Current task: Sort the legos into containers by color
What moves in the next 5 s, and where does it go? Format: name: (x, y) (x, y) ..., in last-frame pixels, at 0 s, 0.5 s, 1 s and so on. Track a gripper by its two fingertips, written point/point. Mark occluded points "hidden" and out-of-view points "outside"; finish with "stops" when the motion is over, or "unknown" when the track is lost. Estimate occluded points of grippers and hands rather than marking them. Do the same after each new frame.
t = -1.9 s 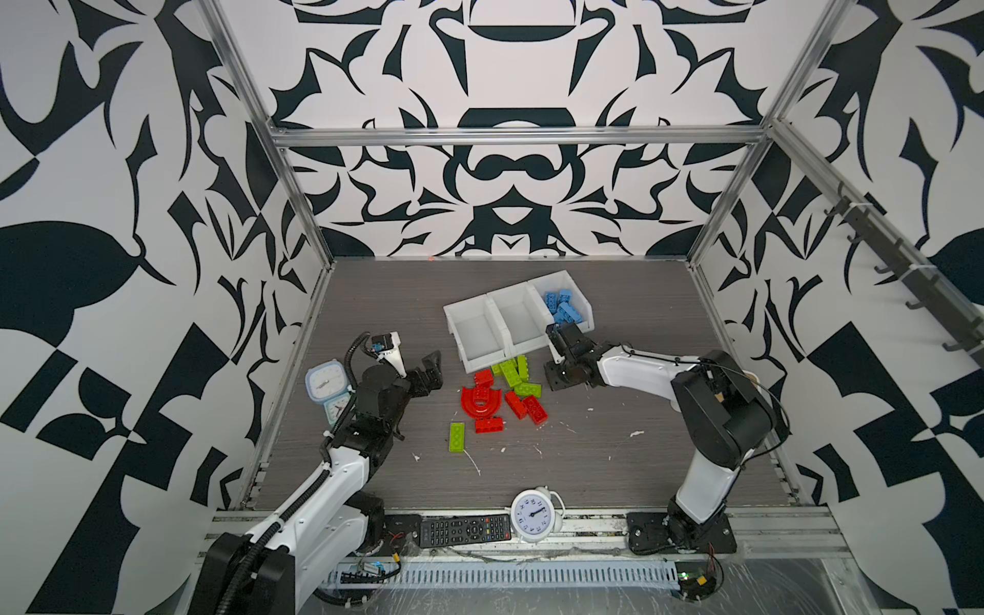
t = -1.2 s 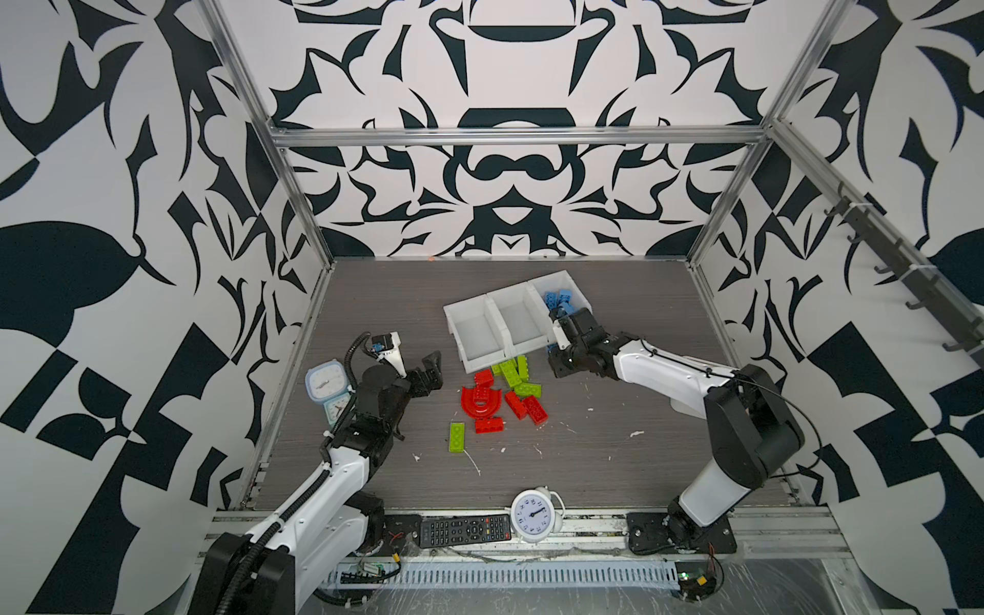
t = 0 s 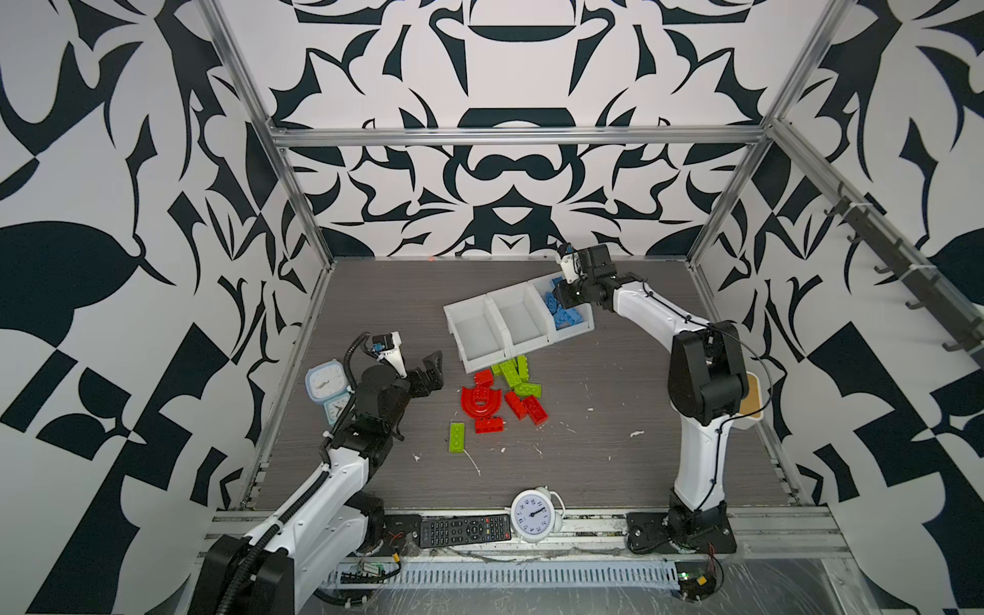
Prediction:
robot's left gripper: (404, 358)/(440, 353) (404, 358)/(440, 353) (408, 352)/(444, 347) (436, 396)/(476, 399) (432, 429)/(470, 432) (439, 442)/(472, 447) (443, 439)/(469, 443) (448, 435)/(467, 438) (451, 434)/(465, 436) (458, 404)/(472, 406) (472, 341)/(485, 343)
robot's right gripper: (554, 294)/(564, 290) (548, 292)/(565, 287) (561, 312)/(580, 306) (581, 357)/(601, 352) (584, 355)/(605, 350) (582, 357)/(602, 353) (578, 361)/(598, 357) stops

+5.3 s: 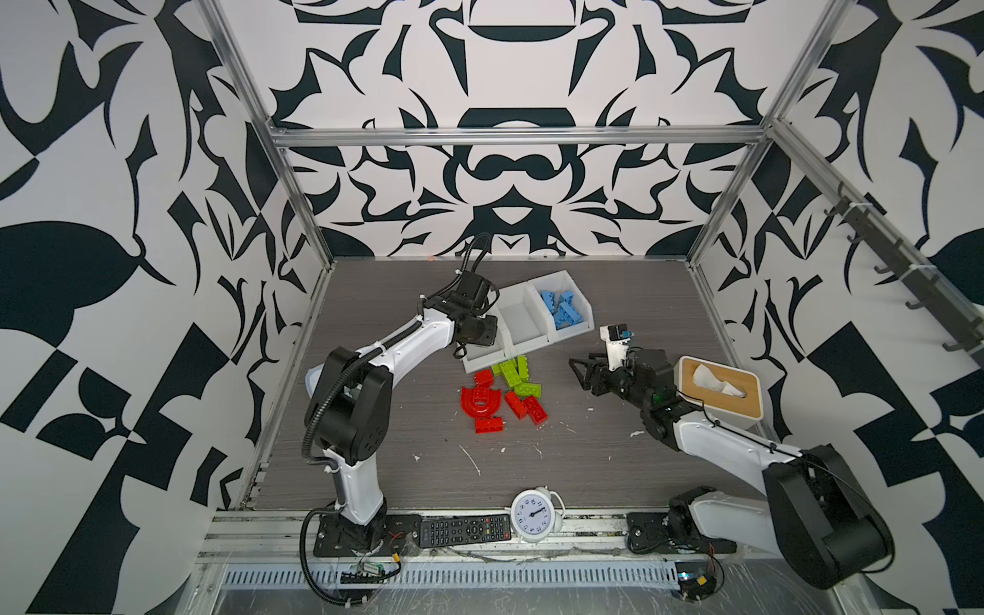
robot's left gripper: (479, 332)/(491, 334) (472, 330)/(491, 332) (474, 332)/(497, 333) (489, 361)/(514, 364) (494, 369)/(518, 371) (498, 373)/(522, 375) (500, 374)/(520, 376) (499, 373)/(517, 375) (499, 373)/(513, 375) (498, 368)/(511, 370) (492, 346)/(506, 348)

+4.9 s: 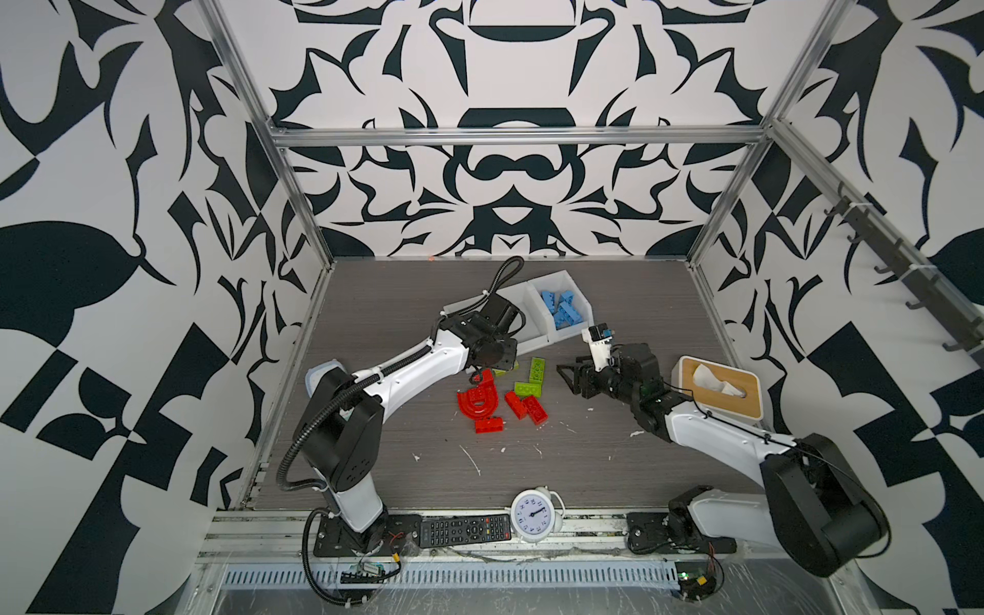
robot's left gripper: (495, 354)/(509, 356) (470, 318)/(484, 319) (472, 321)/(485, 323) (466, 321)/(486, 323) (478, 323)/(502, 327) (516, 357)/(541, 365) (521, 364)/(547, 373) (525, 361)/(549, 370) (525, 366)/(548, 376) stops
robot's right gripper: (557, 368)/(576, 361) (556, 368)/(575, 361) (556, 369)/(575, 362) (556, 369)/(575, 362) (569, 358)/(590, 352) (579, 357)/(602, 352) stops

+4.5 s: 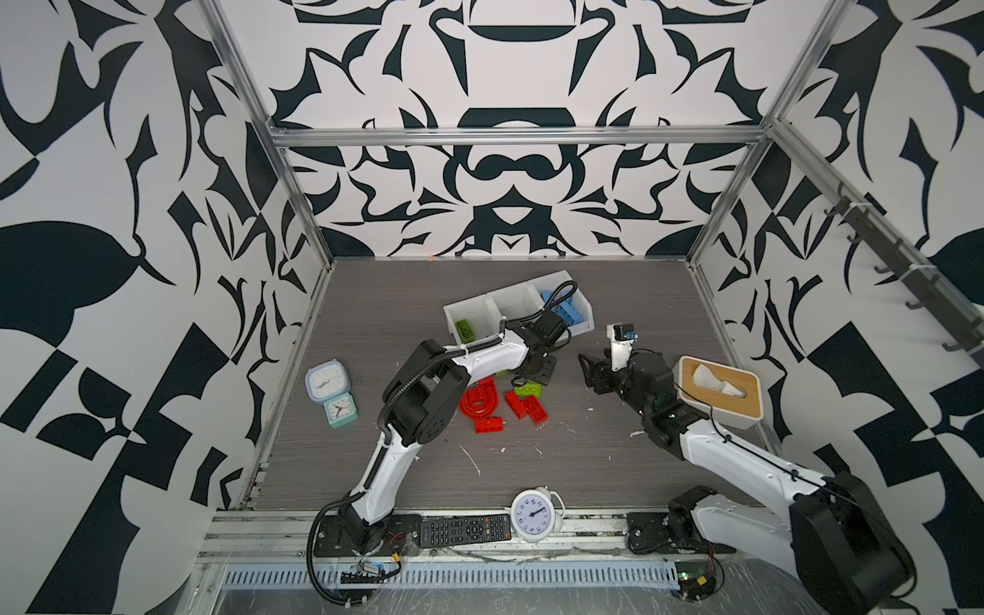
robot's left gripper: (528, 369)/(546, 376) (532, 370)/(544, 375) (534, 350)/(547, 355) (501, 318)/(514, 322) (478, 318)/(490, 321) (476, 321)/(489, 323) (474, 321)/(495, 324) (456, 326)/(482, 329) (432, 355)/(463, 358) (423, 349)/(462, 351) (422, 349)/(461, 351)
robot's right gripper: (580, 356)/(604, 352) (580, 356)/(604, 352) (580, 356)/(604, 352) (580, 356)/(604, 352) (577, 361)/(601, 357) (575, 362)/(599, 357) (564, 363)/(586, 357) (531, 389)/(551, 374) (535, 411)/(554, 395) (531, 424)/(551, 408) (534, 420)/(549, 408)

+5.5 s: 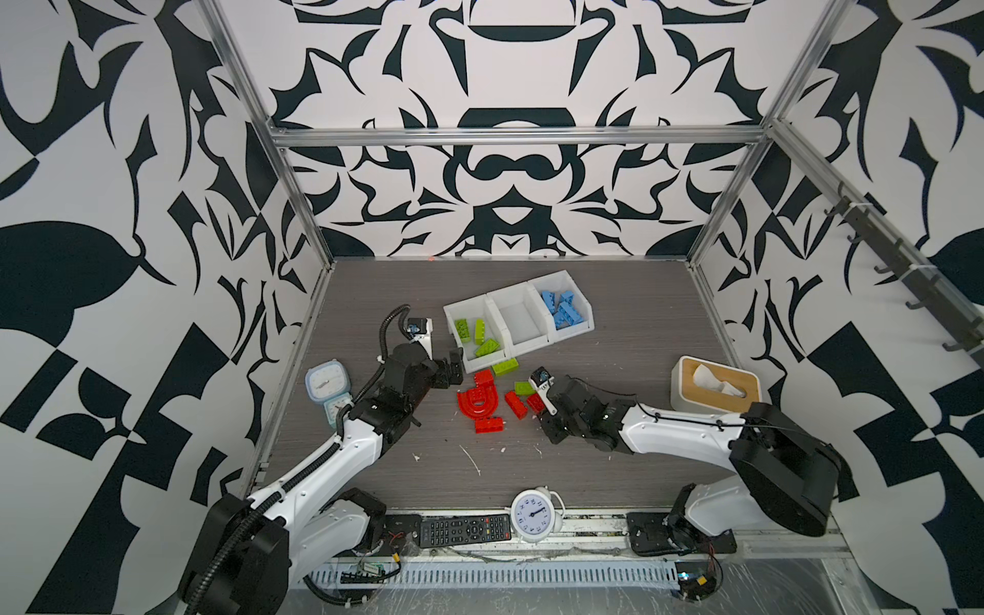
red lego brick: (538, 406) (537, 356) (530, 319) (522, 313) (518, 324) (518, 334) stops
robot's right gripper: (539, 417)/(549, 409) (540, 386)/(550, 379) (532, 326)/(542, 321) (521, 325)/(529, 320) (515, 324)/(530, 316) (519, 352)/(536, 342) (515, 396)/(532, 383) (513, 408)/(530, 396) (511, 415)/(526, 403) (515, 412)/(525, 404) (521, 409)/(529, 403)

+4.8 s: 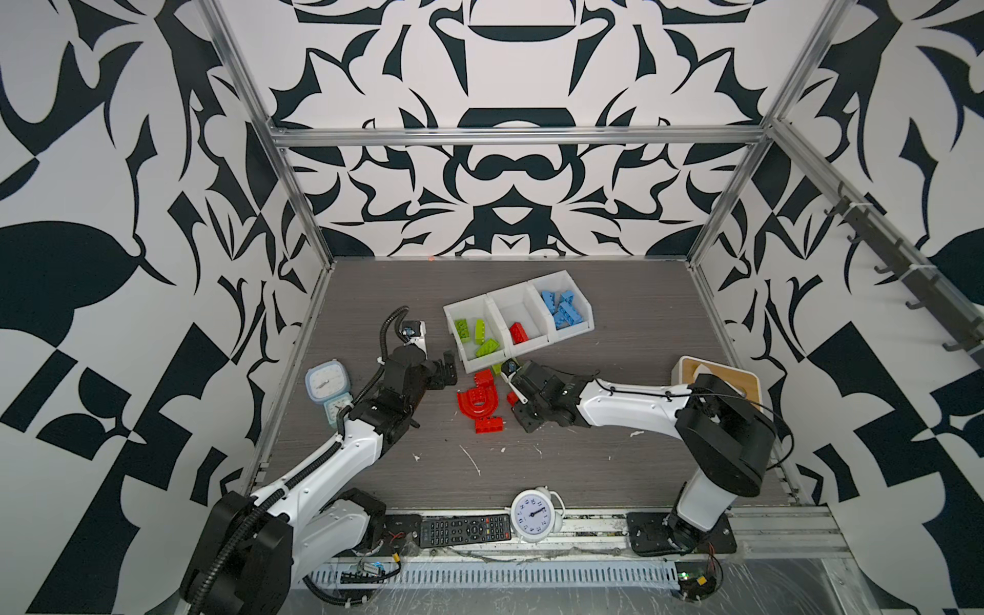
red lego brick: (517, 403) (521, 377) (546, 320) (538, 308) (531, 319) stops
robot's right gripper: (519, 411)/(526, 405) (524, 385)/(531, 379) (548, 321)/(556, 317) (540, 316)/(547, 312) (533, 312)/(540, 309) (528, 323)/(545, 314) (531, 365)/(547, 352) (515, 389)/(528, 371) (518, 394)/(530, 375) (518, 391)/(525, 380) (516, 392)/(522, 384)

